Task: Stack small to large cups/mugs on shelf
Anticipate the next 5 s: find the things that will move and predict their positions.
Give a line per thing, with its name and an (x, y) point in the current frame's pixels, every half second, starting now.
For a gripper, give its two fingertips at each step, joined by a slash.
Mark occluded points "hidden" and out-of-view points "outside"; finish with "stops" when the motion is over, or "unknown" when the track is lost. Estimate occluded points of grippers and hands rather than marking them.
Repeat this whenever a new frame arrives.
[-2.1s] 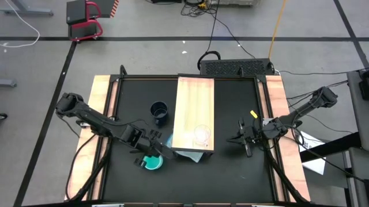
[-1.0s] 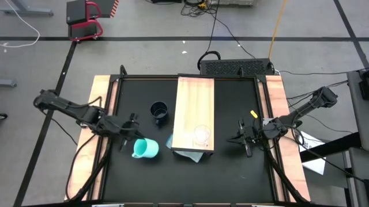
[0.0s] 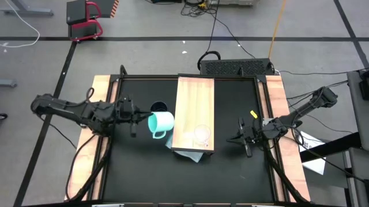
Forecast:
turquoise mug: (161, 122) (168, 115) (175, 110) (182, 109) (183, 110) (182, 110) (181, 110) (182, 111) (181, 113) stops
left gripper: (153, 114)/(153, 113) (161, 106)/(161, 104) (170, 101)/(170, 99) (178, 100)/(178, 98) (181, 101)/(180, 98) (181, 101)/(180, 99) (180, 102)/(179, 99) (180, 103)/(179, 100) (180, 105)/(179, 103) (180, 106)/(179, 104) (183, 108)/(177, 102)

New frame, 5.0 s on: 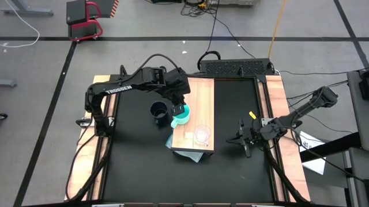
left gripper: (183, 108)/(177, 102) (169, 89)/(168, 84) (159, 80)/(160, 76) (156, 85)/(158, 82) (159, 88)/(160, 86) (158, 87)/(158, 85) (148, 87)/(147, 85) (145, 92)/(144, 91) (149, 103)/(148, 101) (143, 114)/(143, 113) (142, 108)/(142, 107)

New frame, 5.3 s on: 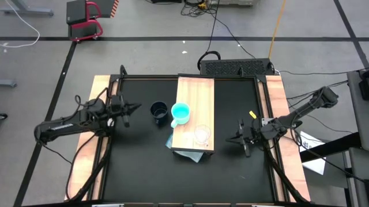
left gripper: (142, 105)/(141, 103) (146, 101)/(146, 100) (150, 98)/(150, 96) (153, 97)/(154, 94) (153, 100)/(154, 96) (154, 103)/(152, 98) (156, 105)/(153, 101) (157, 106)/(153, 101) (158, 108)/(155, 103) stops

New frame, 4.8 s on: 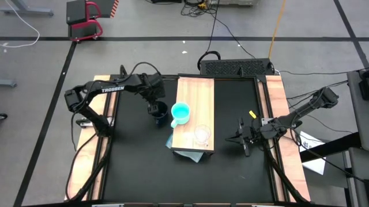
dark blue mug: (159, 112) (158, 109) (158, 105) (157, 97) (155, 95) (159, 85) (168, 79) (181, 74) (190, 73) (192, 74) (184, 82)
left gripper: (157, 106)/(156, 105) (157, 103)/(156, 101) (156, 99)/(155, 96) (155, 90)/(155, 88) (153, 89)/(153, 87) (156, 79)/(155, 77) (164, 72)/(164, 70) (177, 67)/(177, 64) (185, 65)/(186, 63) (188, 66)/(188, 64) (181, 76)/(181, 73)

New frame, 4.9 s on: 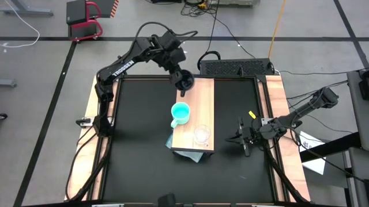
dark blue mug: (184, 81) (183, 88) (183, 89) (183, 89) (183, 90) (183, 91) (184, 90) (186, 90) stops
left gripper: (182, 74)/(181, 72) (180, 81)/(179, 79) (180, 82)/(179, 80) (181, 82)/(180, 79) (181, 82)/(180, 80) (181, 83)/(180, 81) (183, 83)/(182, 81) (184, 82)/(183, 80) stops

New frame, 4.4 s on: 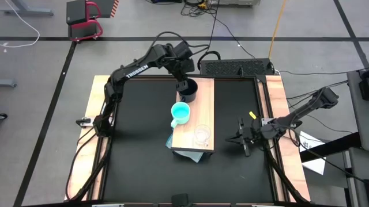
left gripper: (186, 83)/(184, 81) (186, 84)/(184, 80) (187, 84)/(184, 79) (185, 82)/(182, 77) (168, 76)/(171, 73) (152, 84)/(154, 81) (150, 100)/(149, 98) (149, 111)/(148, 110) (147, 115)/(147, 113) stops
right gripper: (224, 140)/(224, 139) (225, 140)/(225, 139) (225, 140)/(225, 139) (225, 140)/(225, 139) (225, 140)/(225, 139) (225, 140)/(225, 139) (226, 141)/(226, 140) (226, 141)/(226, 140) (226, 135)/(226, 134) (227, 128)/(227, 127) (229, 125)/(229, 124)

